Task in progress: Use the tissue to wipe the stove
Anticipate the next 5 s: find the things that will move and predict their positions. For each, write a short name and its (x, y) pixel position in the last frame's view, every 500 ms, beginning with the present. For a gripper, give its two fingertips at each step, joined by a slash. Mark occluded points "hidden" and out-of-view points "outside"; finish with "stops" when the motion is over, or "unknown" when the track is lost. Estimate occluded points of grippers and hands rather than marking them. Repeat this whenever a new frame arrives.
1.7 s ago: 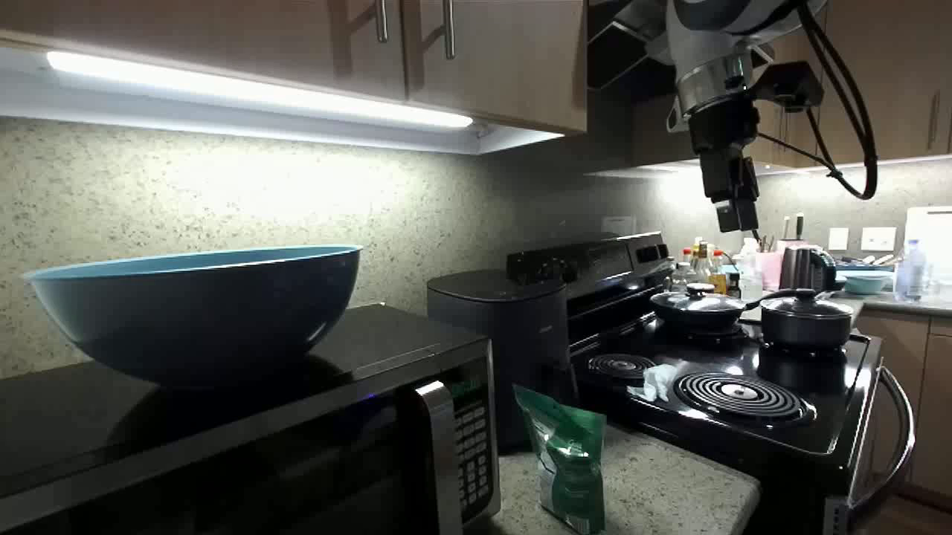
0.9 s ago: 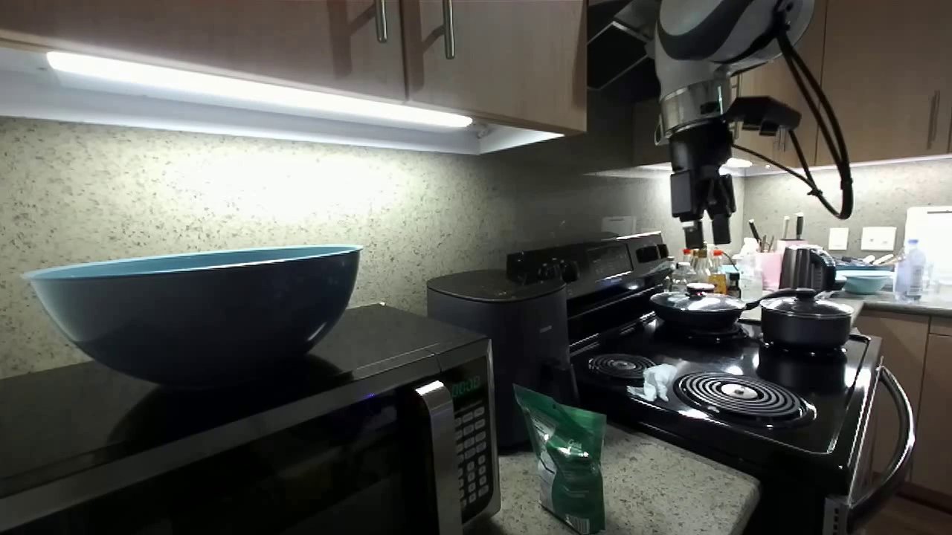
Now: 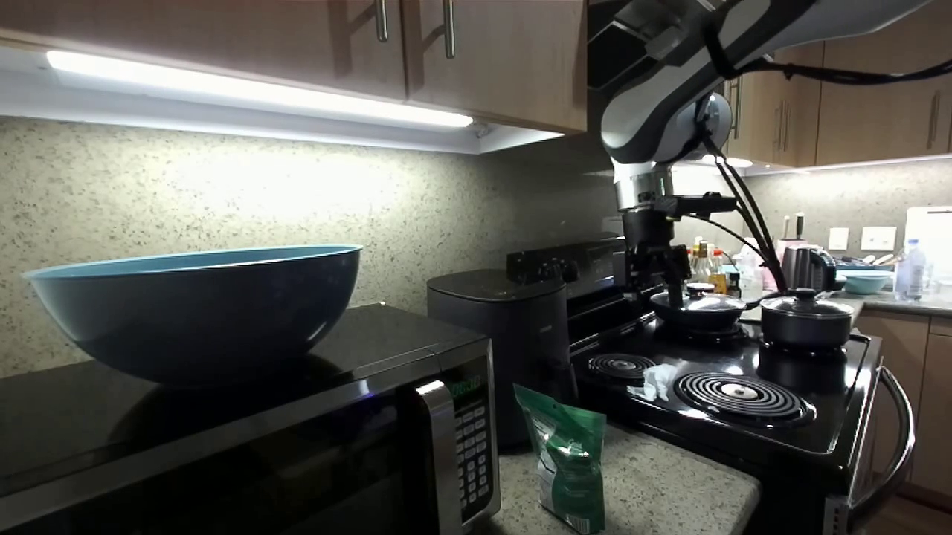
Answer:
white tissue: (656, 382) (656, 382) (656, 382) (656, 382) (656, 382) (656, 382) (652, 381) (648, 379) (644, 379) stops
gripper: (675, 308)/(638, 315) (712, 359)/(671, 367) (729, 369)/(686, 378) (704, 374)/(664, 384) (665, 367)/(628, 375) (684, 380)/(649, 388) (681, 386)/(667, 389) (680, 379)/(654, 384) (679, 373)/(637, 381) (675, 360)/(632, 367) (675, 354)/(631, 362)

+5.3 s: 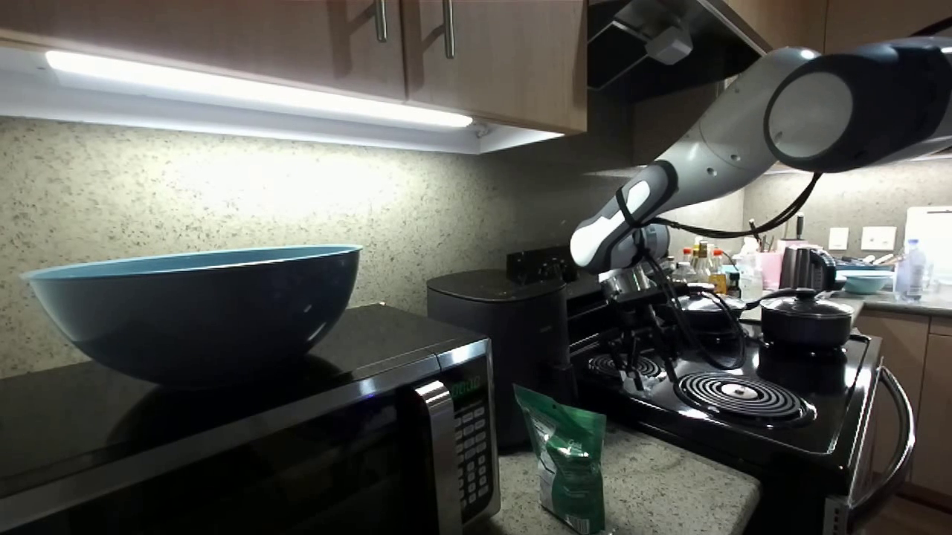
white tissue: (637, 377) (636, 377) (623, 370) (603, 359) (589, 359) (580, 358) (589, 366) (615, 374) (642, 382) (650, 385) (648, 388)
gripper: (672, 381)/(641, 389) (656, 389)/(646, 392) (641, 375)/(639, 376) (626, 360)/(624, 361) (603, 358)/(601, 358) (595, 356)/(593, 357) (599, 375)/(596, 376) (626, 377)/(623, 378) (677, 384)/(674, 385) (673, 376)/(671, 376) (675, 395)/(673, 395)

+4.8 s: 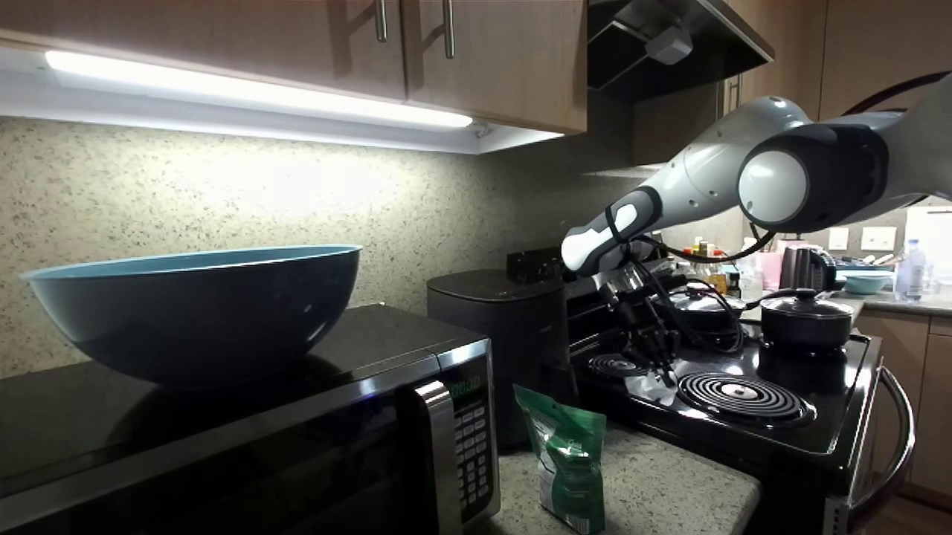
white tissue: (650, 388) (646, 388) (635, 382) (641, 370) (659, 356) (671, 355) (676, 363) stops
gripper: (674, 384)/(672, 385) (671, 392)/(668, 393) (653, 384)/(651, 385) (648, 380)/(645, 381) (661, 344)/(659, 345) (687, 351)/(685, 351) (689, 354)/(686, 355) (695, 377)/(693, 377) (687, 375)/(685, 375) (692, 370)/(690, 370) (680, 370)/(679, 369)

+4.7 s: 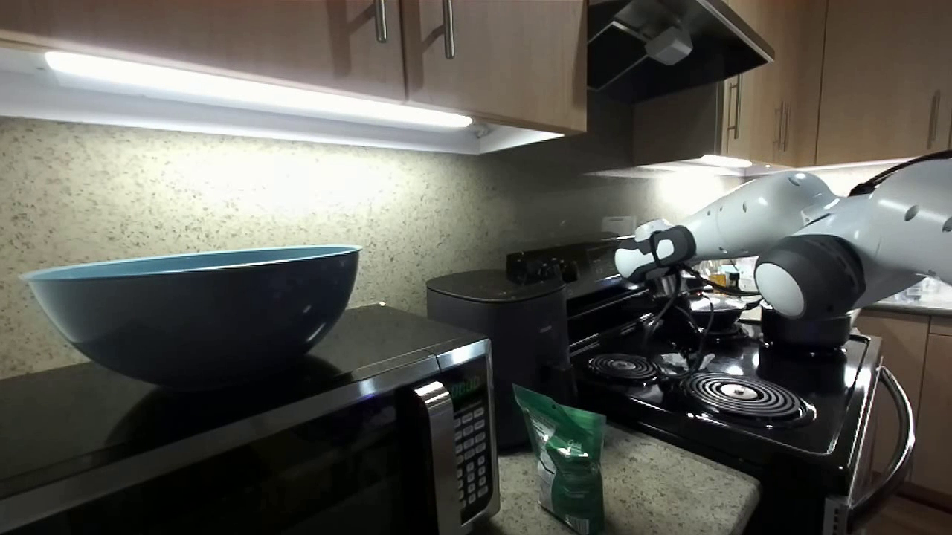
white tissue: (672, 366) (669, 369) (666, 372) (663, 376) (663, 386) (662, 394) (666, 393) (676, 388) (671, 384) (668, 381) (665, 378)
gripper: (693, 369)/(692, 369) (671, 371)/(669, 370) (674, 380)/(671, 380) (673, 382)/(670, 383) (669, 397)/(666, 398) (660, 401)/(658, 401) (680, 401)/(677, 402) (702, 398)/(699, 399) (696, 395)/(693, 395) (663, 384)/(660, 384) (663, 392)/(661, 392)

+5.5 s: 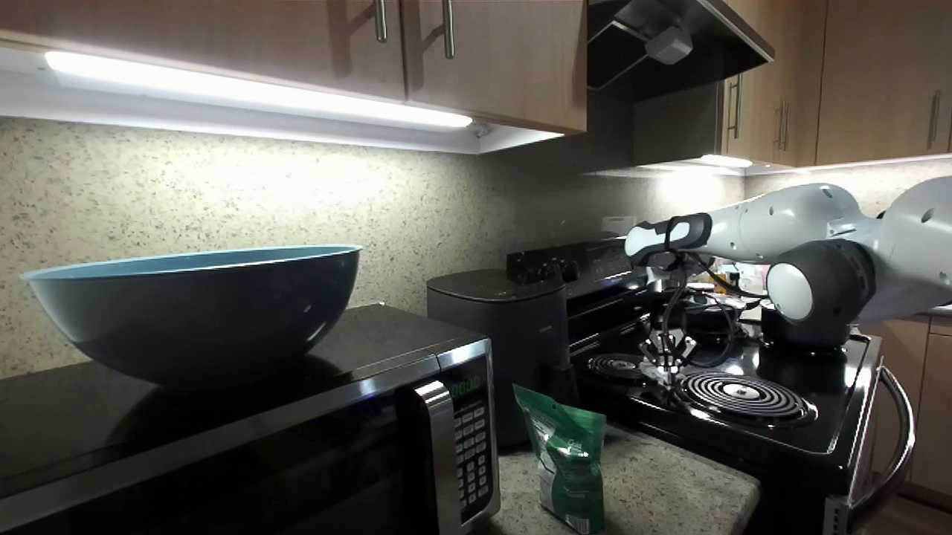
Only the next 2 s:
white tissue: (662, 376) (671, 372) (678, 367) (683, 363) (689, 358)
gripper: (670, 387)/(668, 387) (678, 379)/(676, 379) (693, 374)/(691, 374) (703, 374)/(691, 373) (687, 352)/(663, 347)

